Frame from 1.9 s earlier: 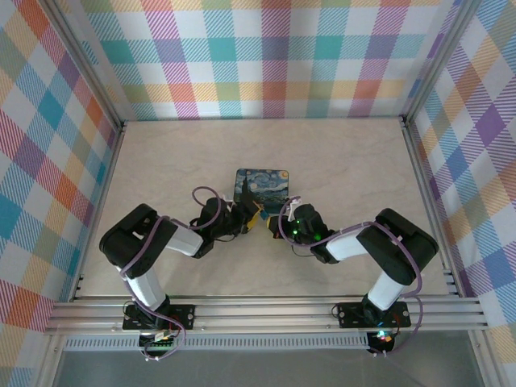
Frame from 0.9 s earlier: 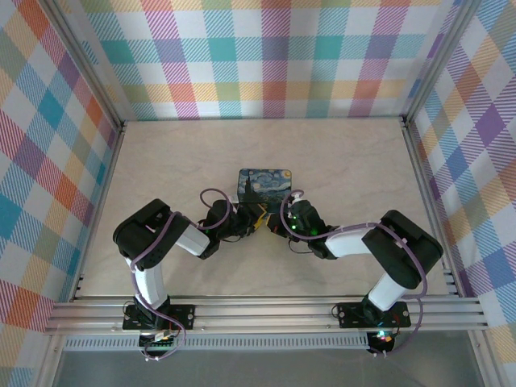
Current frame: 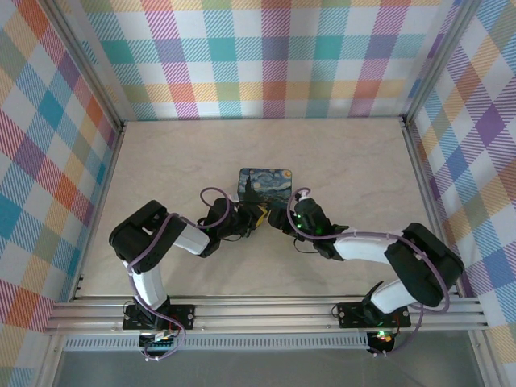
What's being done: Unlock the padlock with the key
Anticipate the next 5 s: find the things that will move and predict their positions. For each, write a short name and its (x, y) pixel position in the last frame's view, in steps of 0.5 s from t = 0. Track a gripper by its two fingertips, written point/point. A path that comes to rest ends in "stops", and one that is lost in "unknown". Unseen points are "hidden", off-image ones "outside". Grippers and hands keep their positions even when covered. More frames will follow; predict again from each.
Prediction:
robot's left gripper: (264, 214)/(265, 213) (264, 215)/(264, 214) (263, 217)/(263, 216) (263, 217)/(263, 216) (263, 217)/(263, 216) (263, 216)/(263, 216) (263, 214)/(264, 214) (263, 215)/(264, 213) (252, 218)/(256, 209) (224, 210)/(234, 195) (217, 196)/(233, 180)
robot's right gripper: (270, 215)/(281, 220) (273, 205)/(298, 197) (270, 226)/(285, 199) (269, 239)/(275, 217) (267, 226)/(270, 217) (269, 219)/(269, 219) (269, 217)/(270, 217) (269, 217)/(270, 216) (270, 218)/(271, 218) (271, 218)/(272, 218) (274, 222)/(274, 222)

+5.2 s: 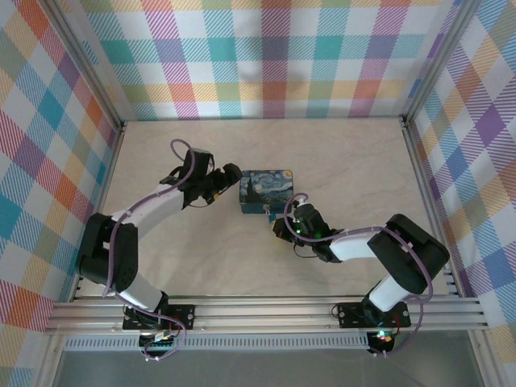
robot's left gripper: (221, 191)/(239, 176) (229, 199)/(246, 187) (231, 199)/(248, 187) (231, 204)/(248, 193) stops
robot's right gripper: (274, 225)/(275, 225) (277, 226)/(279, 227) (280, 221)/(290, 224) (277, 200)/(288, 203) (274, 207)/(285, 207) (269, 213)/(279, 212) (267, 212)/(276, 210) (267, 211)/(274, 211) (269, 214)/(273, 213) (271, 214)/(273, 213) (273, 212)/(274, 212)

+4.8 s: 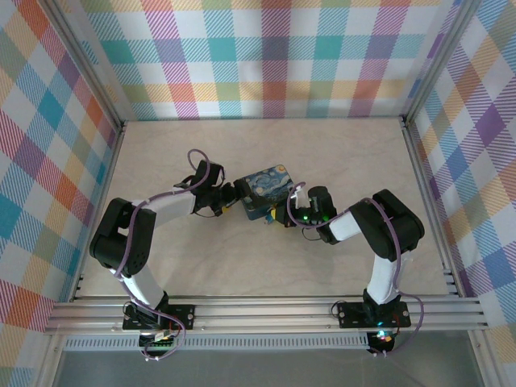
small blue padlock: (270, 217) (272, 215) (275, 214) (278, 212) (283, 209) (291, 222) (300, 237) (308, 253) stops
small silver key: (267, 223) (269, 221) (271, 220) (274, 218) (281, 215) (289, 228) (296, 244) (303, 260) stops
robot's left gripper: (231, 206)/(249, 194) (231, 206)/(249, 194) (231, 206)/(249, 194) (231, 206)/(249, 194) (227, 208)/(246, 195) (209, 195)/(231, 184) (178, 197)/(201, 185) (169, 199)/(193, 186) (167, 201)/(192, 187) (165, 202)/(190, 189) (152, 191)/(182, 181)
robot's right gripper: (272, 212)/(273, 212) (275, 211)/(275, 211) (278, 210)/(279, 210) (282, 207)/(282, 207) (289, 206)/(289, 206) (301, 210)/(301, 210) (310, 236)/(310, 236) (310, 252)/(311, 252) (305, 247)/(307, 248) (309, 239)/(316, 241) (321, 217)/(339, 219)

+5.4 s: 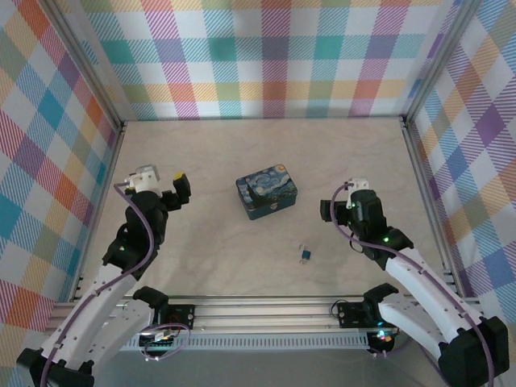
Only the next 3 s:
robot's left gripper: (144, 181)/(177, 174) (155, 193)/(186, 188) (158, 195)/(188, 191) (161, 194)/(190, 191) (165, 193)/(194, 193) (162, 190)/(189, 187) (161, 191)/(188, 188)
robot's right gripper: (327, 201)/(357, 199) (341, 202)/(370, 203) (338, 191)/(365, 190) (341, 182)/(368, 182) stops

